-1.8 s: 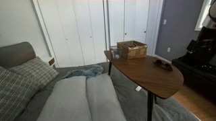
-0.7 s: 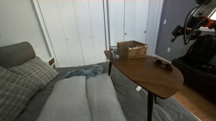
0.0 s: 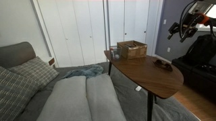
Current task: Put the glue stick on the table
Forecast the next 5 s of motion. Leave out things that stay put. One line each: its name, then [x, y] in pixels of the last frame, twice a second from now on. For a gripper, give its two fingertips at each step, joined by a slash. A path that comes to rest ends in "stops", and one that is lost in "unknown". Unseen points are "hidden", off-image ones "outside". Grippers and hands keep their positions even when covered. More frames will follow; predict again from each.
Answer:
gripper: [180, 42]/[169, 39] [180, 42]/[169, 39] [156, 34]/[146, 29] [139, 29]/[131, 26] [130, 35]/[125, 34] [126, 38]/[121, 36] [120, 44]/[115, 44] [117, 48]/[114, 48] [117, 48]/[113, 48] [115, 50]/[112, 50] [113, 51]/[110, 51]

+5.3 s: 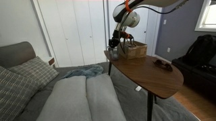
glue stick with orange cap: [111, 53] [112, 50] [117, 39] [127, 30] [144, 30] [149, 35] [149, 41] [151, 47] [151, 49] [151, 48] [148, 47]
gripper: [112, 51]/[110, 51] [113, 48]/[111, 48] [118, 36]/[117, 36] [129, 26]/[127, 26] [148, 28]/[146, 28] [151, 31]/[149, 31] [152, 37]/[150, 37] [152, 45]/[150, 46] [153, 45]/[151, 46] [153, 44]/[150, 44] [151, 43]/[149, 44]

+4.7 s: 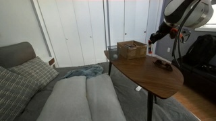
glue stick with orange cap: [150, 47] [147, 48] [138, 52] [128, 55] [118, 52] [111, 49] [111, 48] [115, 47] [126, 47] [136, 52] [139, 53]
gripper: [152, 43]/[149, 44] [150, 43]/[147, 43] [137, 51]/[134, 51] [131, 52]/[128, 52] [124, 47]/[120, 47] [111, 44]/[106, 44] [112, 43]/[107, 44] [114, 43]/[110, 43] [128, 43]/[124, 43] [139, 46]/[135, 46] [142, 49]/[138, 48]

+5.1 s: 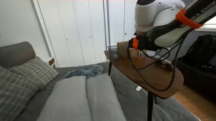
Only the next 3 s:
glue stick with orange cap: [140, 53] [143, 55] [144, 57] [144, 59] stops
gripper: [142, 49]/[138, 48] [145, 49]/[141, 49] [145, 52]/[141, 52] [145, 54]/[141, 54] [145, 55]/[141, 54] [149, 53]/[138, 51] [151, 40]/[138, 37]

